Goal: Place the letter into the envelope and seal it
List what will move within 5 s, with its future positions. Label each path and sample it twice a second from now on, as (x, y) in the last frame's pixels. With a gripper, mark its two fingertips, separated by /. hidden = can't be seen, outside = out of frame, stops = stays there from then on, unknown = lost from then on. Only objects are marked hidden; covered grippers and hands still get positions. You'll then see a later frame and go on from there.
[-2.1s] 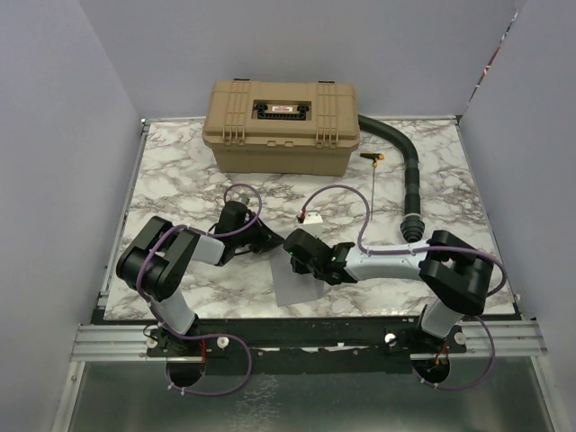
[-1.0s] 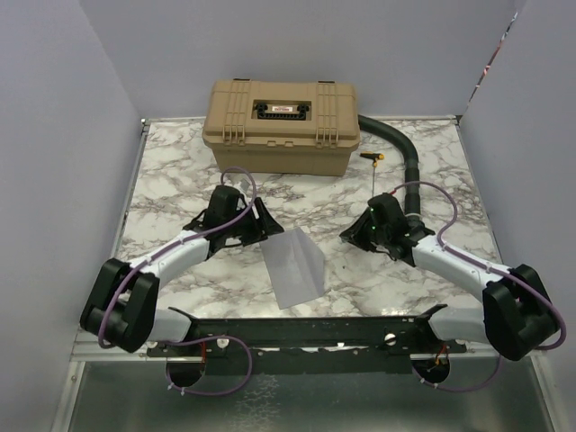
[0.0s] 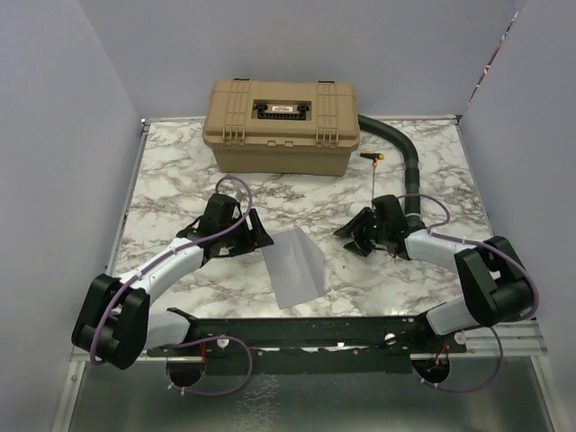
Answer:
grey envelope: (294, 267) (294, 267) (294, 267) (292, 268) (288, 268) (285, 268) (285, 270) stops
robot's left gripper: (256, 248)/(273, 242) (271, 246)/(278, 244) (275, 253)/(276, 253) (275, 253)/(276, 252) (279, 245)/(280, 245) (288, 240)/(289, 240) (288, 243)/(288, 243) (283, 245)/(283, 245) stops
robot's right gripper: (337, 233)/(345, 244) (345, 237)/(347, 240) (325, 253)/(327, 254) (303, 261)/(304, 261) (292, 258)/(294, 258) (287, 258)/(292, 257) (294, 261)/(298, 259) (287, 257)/(288, 256) (283, 253)/(285, 253) (280, 252)/(281, 252) (280, 256)/(280, 256)

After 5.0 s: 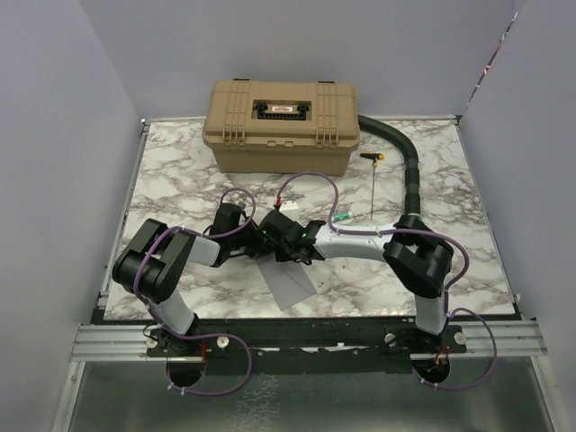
robot's right gripper: (280, 255)/(280, 255) (278, 264)/(278, 264) (277, 268)/(277, 268) (279, 271)/(279, 271) (283, 279)/(283, 279) (294, 290)/(294, 290) (294, 269)/(296, 268) (279, 260)/(280, 260) (278, 264)/(278, 264) (279, 270)/(279, 270) (288, 275)/(288, 275)

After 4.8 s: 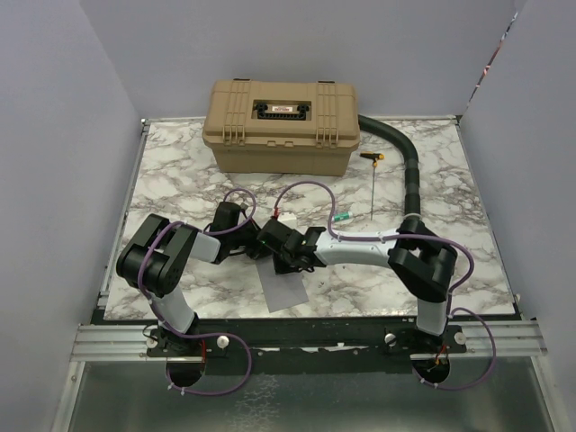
green and white glue stick: (342, 216) (342, 216) (342, 216) hidden hidden hidden (339, 219) (323, 211) (306, 202) (306, 209) (306, 214)
robot's left gripper: (282, 247)/(282, 247) (282, 247)/(282, 247) (278, 236)/(284, 231) (234, 225)/(260, 215) (223, 224)/(251, 216) (224, 227)/(251, 219) (231, 226)/(258, 219) (280, 215)/(296, 213) (304, 212)/(310, 212) (310, 213)/(311, 213) (309, 223)/(310, 223)
robot's right gripper: (280, 270)/(280, 270) (300, 283)/(300, 283) (313, 281)/(318, 281) (330, 248)/(350, 253) (338, 210)/(355, 220) (345, 213)/(356, 221) (344, 217)/(345, 218) (316, 200)/(317, 200) (304, 198)/(304, 198) (303, 202)/(304, 202) (306, 207)/(313, 206)

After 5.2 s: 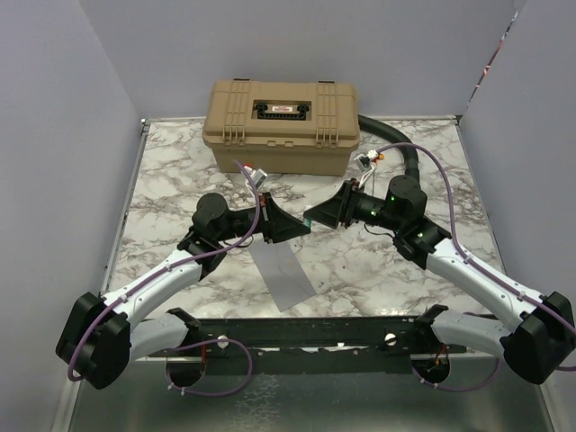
green and white glue stick: (308, 220) (309, 229) (308, 232) (305, 239) (303, 239) (303, 235) (303, 231) hidden hidden hidden (300, 239)
robot's left gripper: (310, 228)/(310, 229) (310, 236)/(311, 237) (310, 237)/(311, 240) (313, 235)/(313, 236) (312, 238)/(312, 239) (311, 239)/(311, 240) (310, 238)/(311, 239) (304, 203)/(306, 204) (301, 203)/(303, 204) (303, 210)/(305, 211) (304, 237)/(305, 239)
robot's right gripper: (306, 210)/(312, 208) (306, 217)/(309, 213) (306, 218)/(306, 218) (303, 222)/(305, 220) (303, 223)/(307, 220) (303, 222)/(304, 222) (301, 224)/(301, 219) (281, 183)/(296, 183) (289, 187)/(297, 187) (293, 195)/(297, 195) (294, 225)/(295, 222)

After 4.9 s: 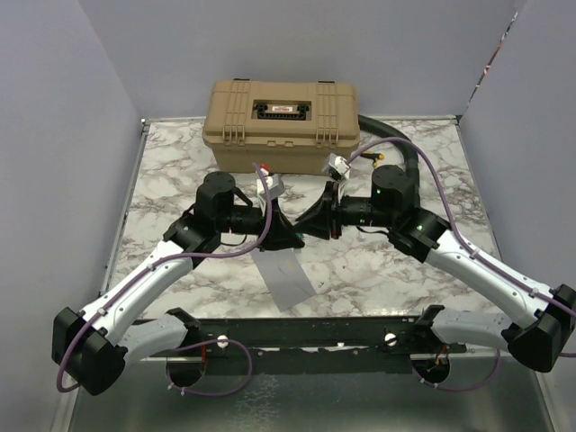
green and white glue stick: (300, 239) hidden hidden (295, 225) (298, 229) (291, 213) (292, 217) (296, 233) (293, 224) (285, 194) (285, 192)
robot's left gripper: (304, 238)/(304, 241) (296, 212)/(298, 213) (292, 210)/(294, 211) (298, 222)/(299, 223) (303, 225)/(304, 228) (294, 205)/(296, 206) (294, 207)/(296, 208) (304, 236)/(304, 238) (305, 223)/(305, 225) (292, 195)/(293, 194) (293, 198)/(295, 197)
robot's right gripper: (293, 227)/(294, 223) (279, 195)/(291, 194) (282, 198)/(287, 198) (292, 208)/(292, 208) (293, 216)/(297, 208) (281, 194)/(295, 189) (285, 196)/(288, 196) (296, 224)/(296, 223) (292, 223)/(303, 202) (295, 213)/(312, 200) (285, 206)/(294, 200)

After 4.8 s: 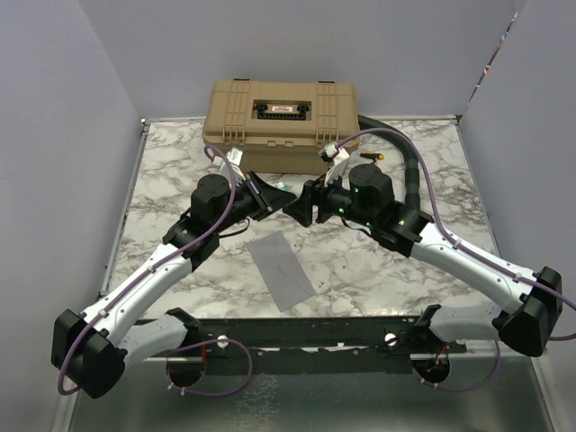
green and white glue stick: (285, 192) (285, 193) (293, 213) (299, 235) (297, 239) (293, 236) (287, 230) (277, 227) stops
robot's left gripper: (294, 197)/(295, 196) (293, 199)/(295, 198) (285, 211)/(300, 204) (292, 231)/(300, 229) (293, 242)/(297, 240) (294, 245)/(295, 244) (285, 230)/(287, 229) (274, 226)/(276, 226) stops
robot's right gripper: (285, 207)/(300, 197) (288, 207)/(290, 205) (295, 217)/(295, 216) (304, 238)/(304, 237) (301, 243)/(301, 242) (300, 250)/(300, 245) (315, 240)/(335, 223) (361, 235)/(383, 239) (359, 237)/(378, 240) (361, 235)/(369, 236) (361, 234)/(370, 235)

